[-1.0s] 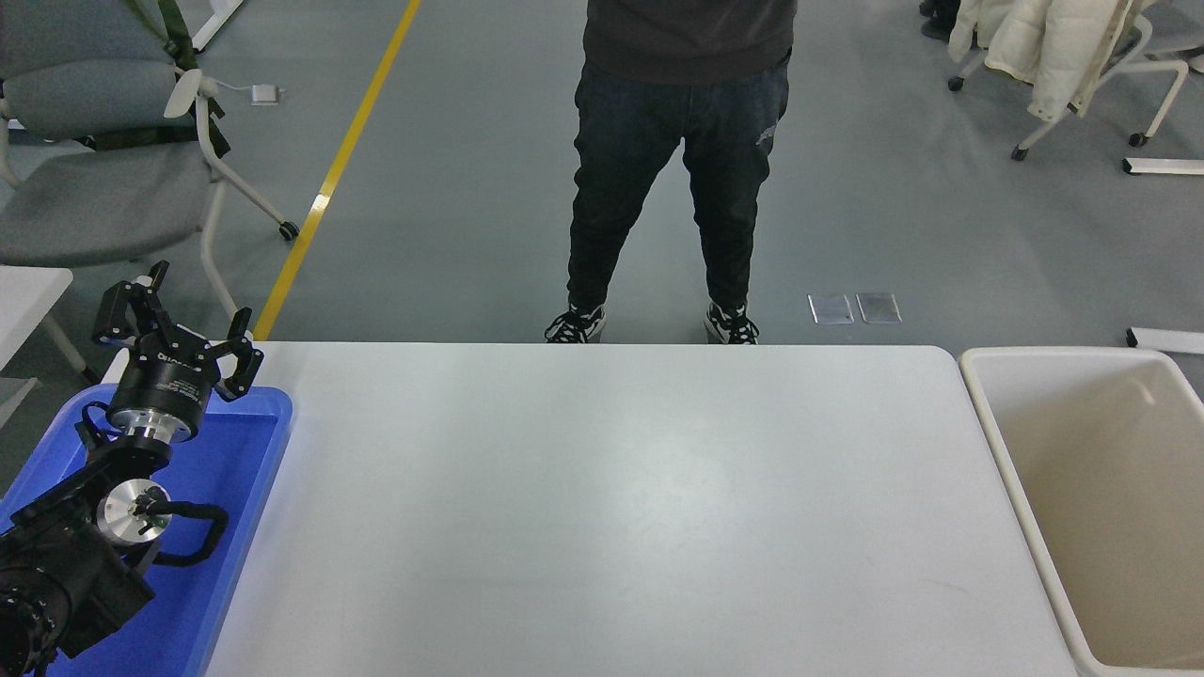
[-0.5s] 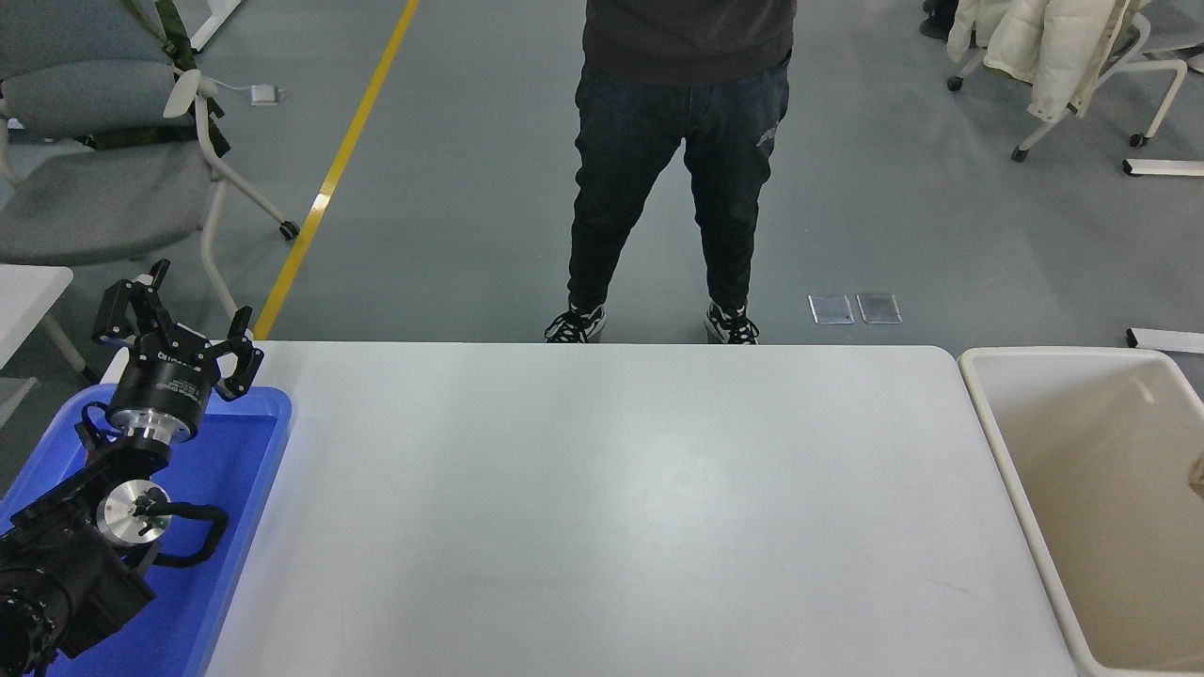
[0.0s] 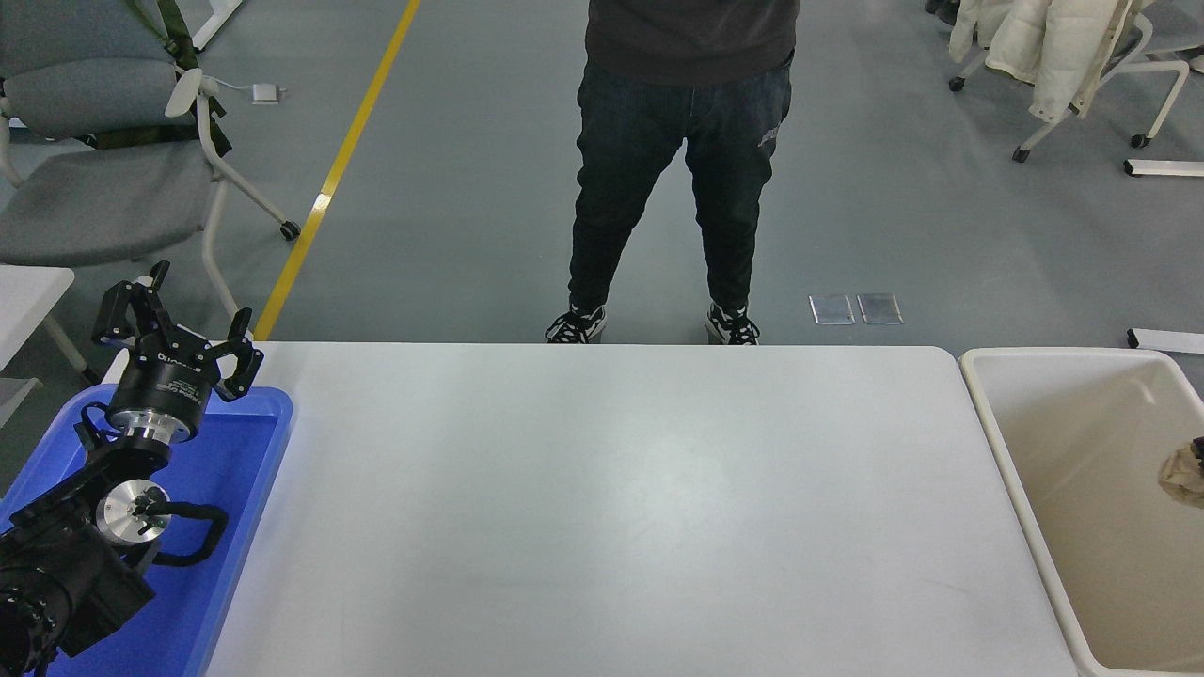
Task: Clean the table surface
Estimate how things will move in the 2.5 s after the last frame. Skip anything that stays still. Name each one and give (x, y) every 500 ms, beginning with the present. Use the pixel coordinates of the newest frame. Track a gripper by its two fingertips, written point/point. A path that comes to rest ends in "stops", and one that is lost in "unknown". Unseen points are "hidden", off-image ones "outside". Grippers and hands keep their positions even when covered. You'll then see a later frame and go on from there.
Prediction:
robot's right gripper: outside (1200, 418)/outside outside (1172, 335)/(1121, 397) (1069, 278)/(1003, 331) (1009, 271)/(943, 320)

